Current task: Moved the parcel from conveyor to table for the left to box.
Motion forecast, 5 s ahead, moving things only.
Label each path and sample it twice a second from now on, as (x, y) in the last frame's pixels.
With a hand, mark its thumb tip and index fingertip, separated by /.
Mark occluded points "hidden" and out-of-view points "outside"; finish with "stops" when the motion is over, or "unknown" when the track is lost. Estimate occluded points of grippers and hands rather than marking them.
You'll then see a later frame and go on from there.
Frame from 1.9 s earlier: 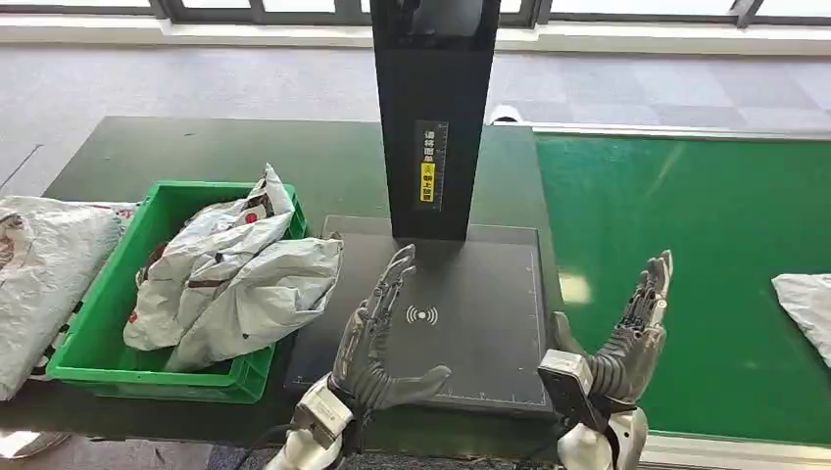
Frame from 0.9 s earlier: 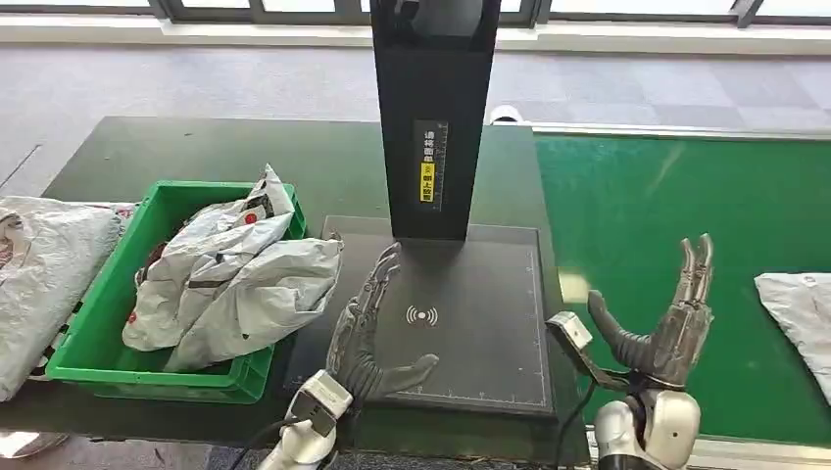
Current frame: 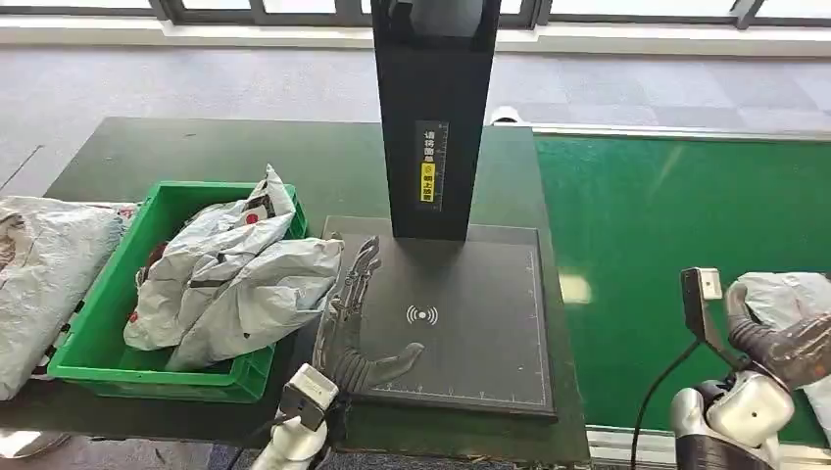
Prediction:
white parcel with red print: (817, 344) (808, 344) (800, 345) (791, 345) (784, 345) (778, 346) (772, 347) (765, 345) (679, 326) (573, 303) (505, 323)
left robot hand: (419, 347)/(377, 239) (415, 344)/(371, 238) (415, 345)/(371, 238) (414, 345)/(371, 238) (415, 341)/(374, 238) (419, 339)/(377, 235) (419, 338)/(378, 235) (420, 338)/(379, 235) (417, 337)/(374, 233) (411, 335)/(367, 231) (405, 330)/(357, 229)
right robot hand: (738, 286)/(829, 266) (714, 319)/(819, 304) (712, 340)/(812, 322) (713, 365)/(809, 351) (749, 400)/(818, 406) (761, 413)/(815, 420) (766, 415)/(802, 423) (760, 414)/(786, 413) (719, 372)/(740, 366) (669, 320)/(686, 310) (593, 303)/(605, 288)

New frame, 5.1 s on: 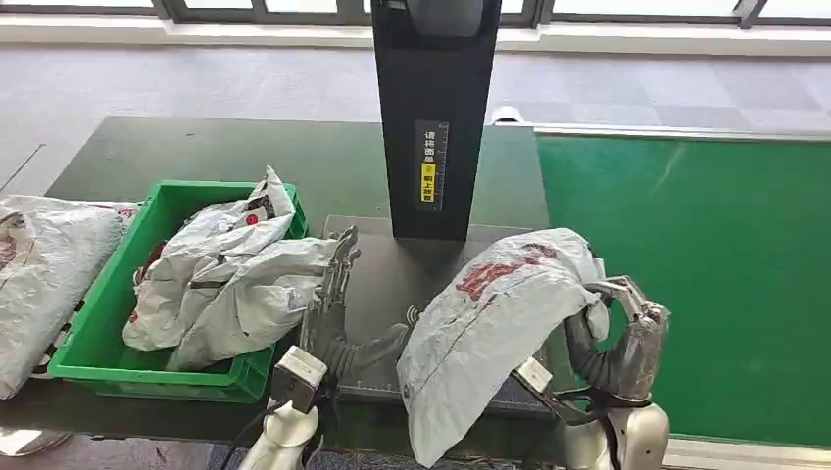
white parcel with red print: (493, 328) (483, 330) (470, 324) (465, 320) (460, 317) (454, 316) (452, 314) (450, 312) (448, 315) (439, 305) (420, 276)
left robot hand: (404, 328)/(355, 229) (404, 328)/(355, 229) (400, 325)/(348, 226) (399, 324)/(347, 225) (401, 325)/(349, 225) (410, 333)/(363, 230) (427, 363)/(406, 270) (445, 401)/(458, 330) (444, 396)/(456, 354) (427, 362)/(433, 342) (394, 305)/(399, 290)
right robot hand: (576, 301)/(587, 286) (560, 296)/(569, 283) (541, 293)/(551, 279) (534, 293)/(547, 280) (528, 301)/(553, 275) (518, 312)/(561, 266) (521, 312)/(565, 264) (533, 307)/(565, 266) (535, 305)/(566, 265) (537, 307)/(569, 266) (540, 313)/(574, 270)

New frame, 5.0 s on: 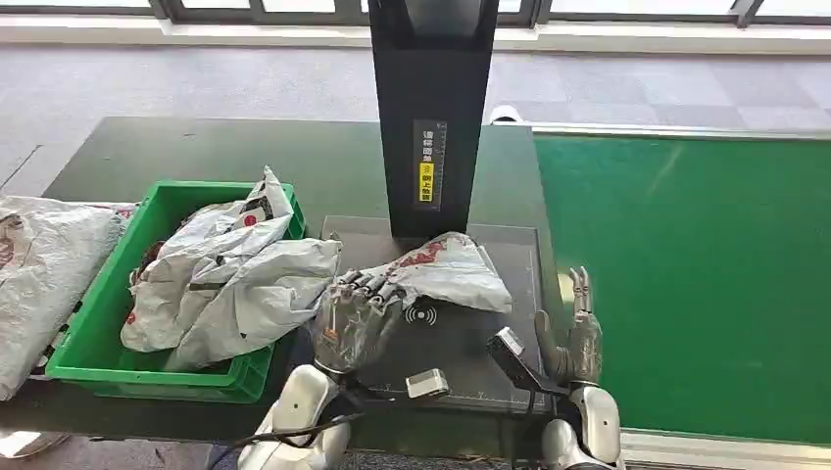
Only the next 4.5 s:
white parcel with red print: (421, 278) (408, 253) (362, 219) (286, 177) (249, 173) (225, 183) (201, 192) (200, 209) (206, 235) (207, 243)
left robot hand: (396, 308)/(401, 292) (365, 267)/(369, 254) (296, 232)/(292, 221) (193, 203)/(176, 193) (161, 194)/(142, 186) (154, 194)/(138, 186) (147, 194)/(134, 186) (148, 204)/(131, 187) (121, 213)/(46, 214) outside

